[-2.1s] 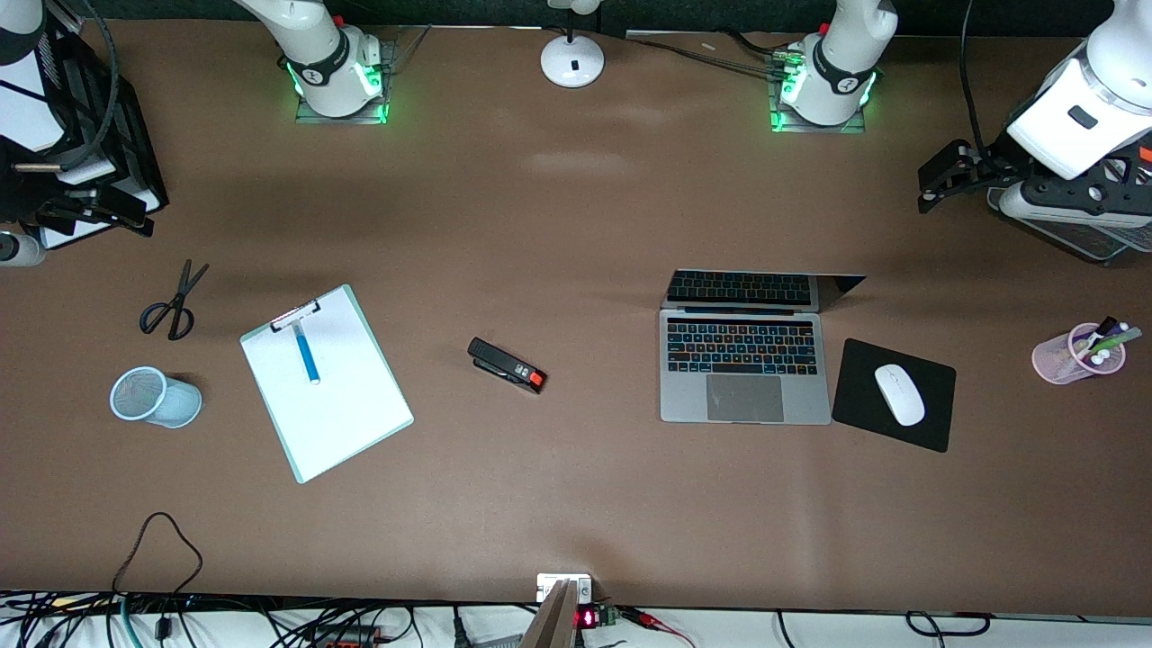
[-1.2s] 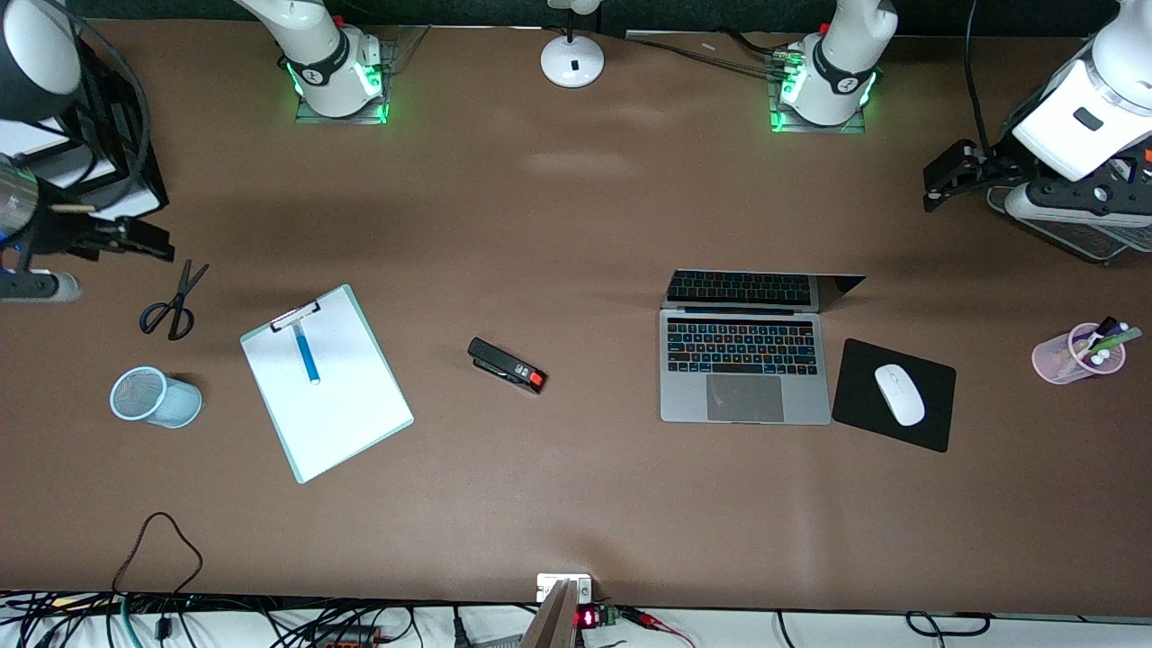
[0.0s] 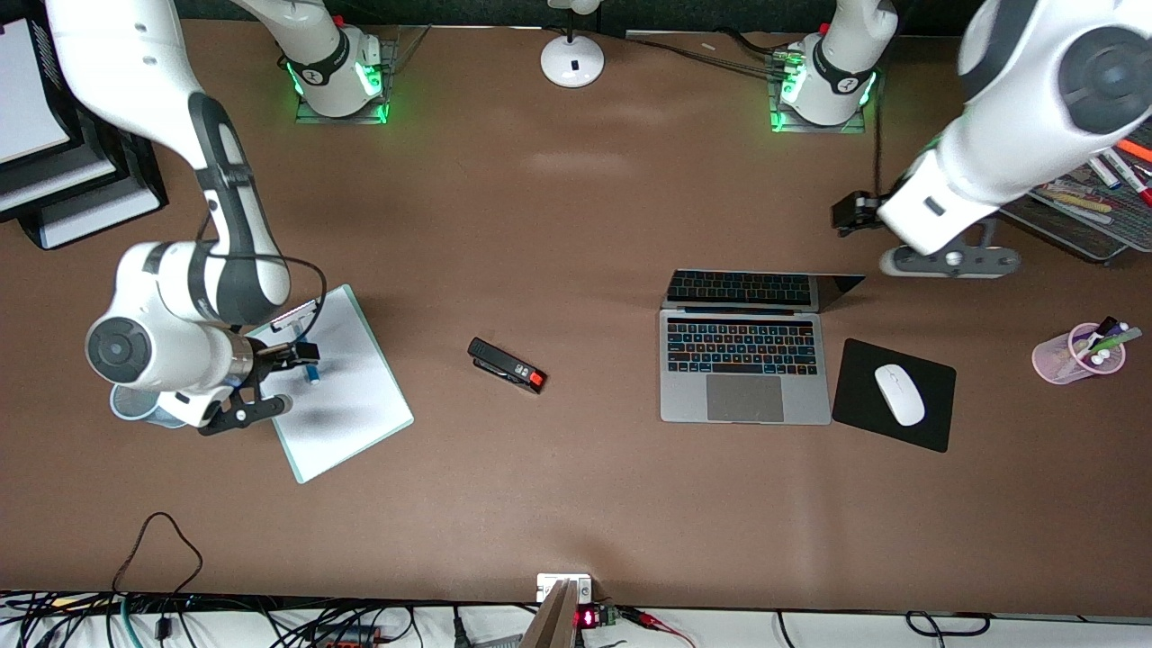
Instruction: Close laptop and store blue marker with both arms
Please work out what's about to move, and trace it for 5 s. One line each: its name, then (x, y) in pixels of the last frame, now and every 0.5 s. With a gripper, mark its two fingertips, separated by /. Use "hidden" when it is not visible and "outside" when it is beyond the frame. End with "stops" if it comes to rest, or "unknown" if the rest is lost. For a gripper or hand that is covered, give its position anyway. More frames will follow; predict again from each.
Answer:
robot's left gripper: (842, 231)/(909, 231) (806, 222)/(870, 214) (766, 212)/(826, 196) (731, 213)/(789, 197) (724, 230)/(779, 217) (728, 248)/(783, 246) (727, 277)/(781, 279) (720, 294)/(773, 297) (713, 313)/(766, 315) (705, 334)/(756, 336) (708, 353)/(758, 356)
robot's right gripper: (261, 376)/(311, 361) (271, 394)/(318, 376) (279, 395)/(324, 375) (282, 394)/(324, 376) (291, 391)/(328, 375) (297, 384)/(328, 369) (298, 383)/(327, 370) (301, 379)/(324, 369) stops

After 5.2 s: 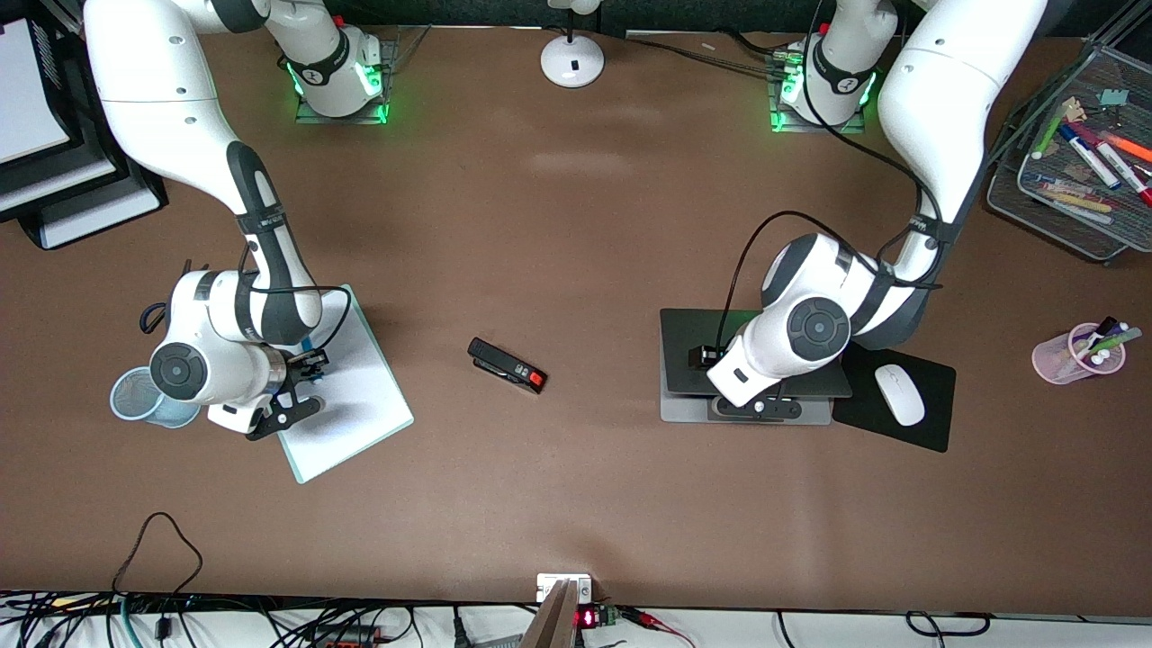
blue marker: (306, 353) (252, 369) (198, 386) (176, 403) (142, 419) (126, 418) (131, 408) (134, 398) (138, 388) (142, 378) (145, 378)
robot's left gripper: (701, 364)/(751, 366) (702, 371)/(750, 374) (697, 377)/(744, 380) (702, 385)/(749, 387) (785, 384)/(844, 381) (859, 324)/(930, 315) (904, 247)/(986, 240) (946, 232)/(1027, 229) (934, 214)/(1014, 211) (944, 220)/(1024, 215) (946, 201)/(1027, 199)
robot's right gripper: (309, 375)/(316, 372) (298, 386)/(306, 383) (251, 396)/(260, 391) (202, 404)/(212, 397) (138, 433)/(148, 424) (130, 435)/(139, 426) (142, 421)/(148, 412) (150, 404)/(154, 395) (156, 387)/(160, 378) stops

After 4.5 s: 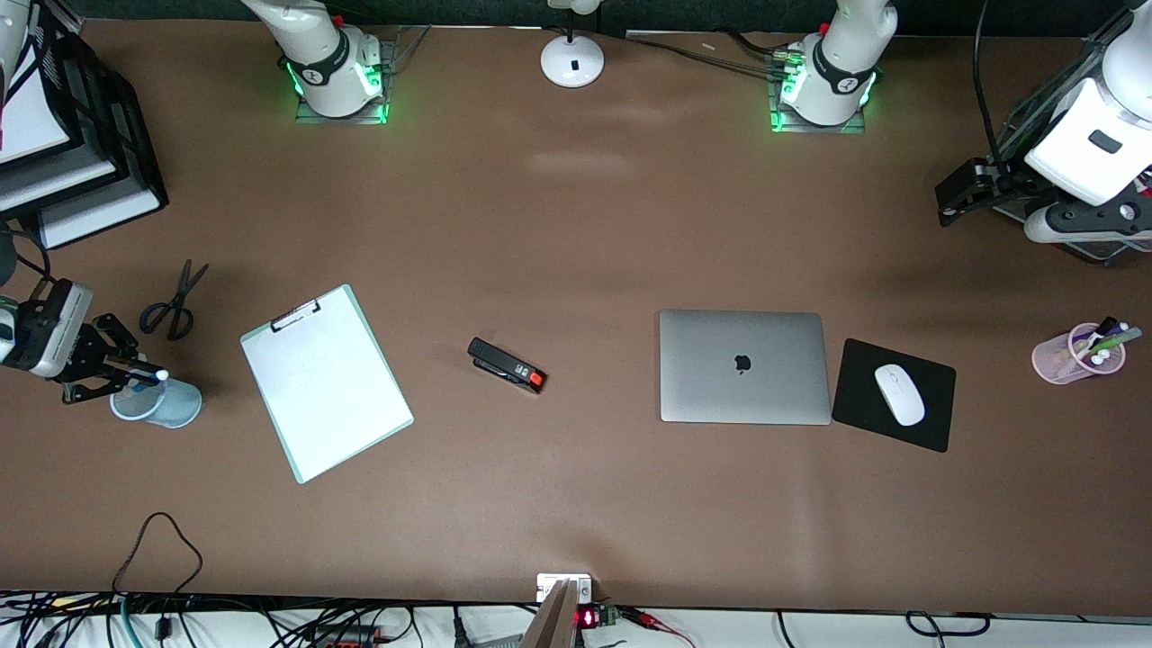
blue marker: (142, 378) (146, 378) (146, 378) (148, 380) (151, 382) (154, 387) (158, 397) stops
robot's left gripper: (944, 219)/(1024, 215) (948, 198)/(1028, 197) stops
robot's right gripper: (156, 382)/(159, 373) (158, 380)/(161, 371) (156, 375)/(159, 367) (155, 374)/(157, 365) (150, 374)/(153, 365) (145, 379)/(150, 364) (104, 403)/(130, 353) (99, 403)/(136, 345) (118, 372)/(168, 323) (132, 302)/(192, 286) (67, 256)/(138, 254)

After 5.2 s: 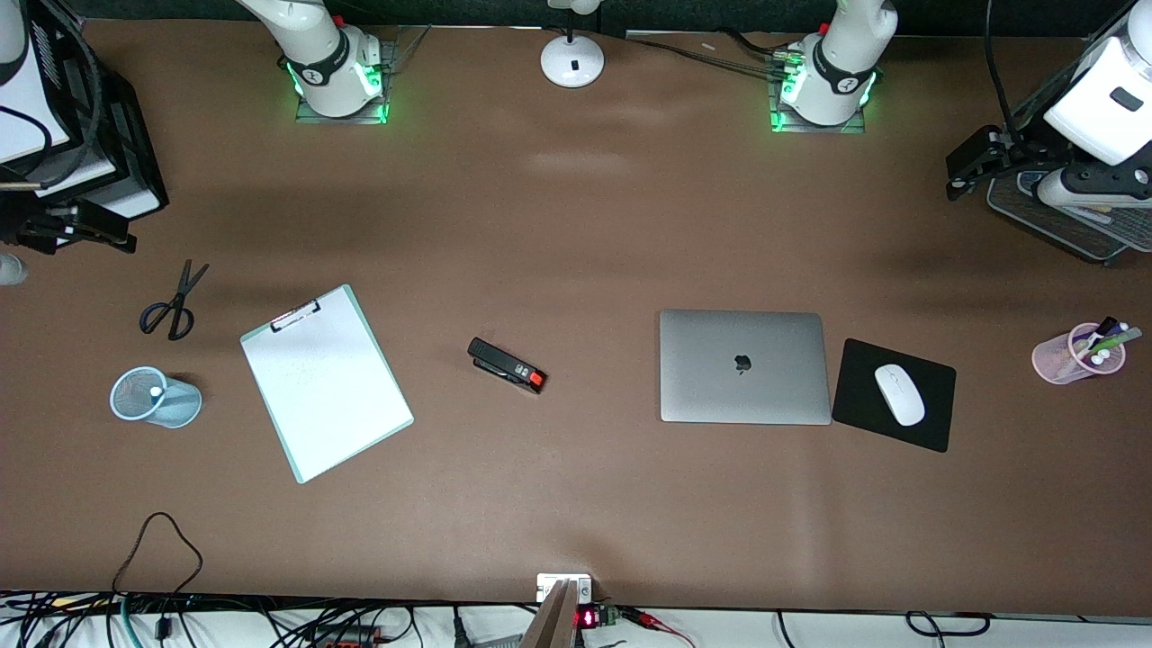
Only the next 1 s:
robot's right gripper: (57, 248)/(130, 247) (60, 225)/(131, 228) (63, 221)/(133, 223)

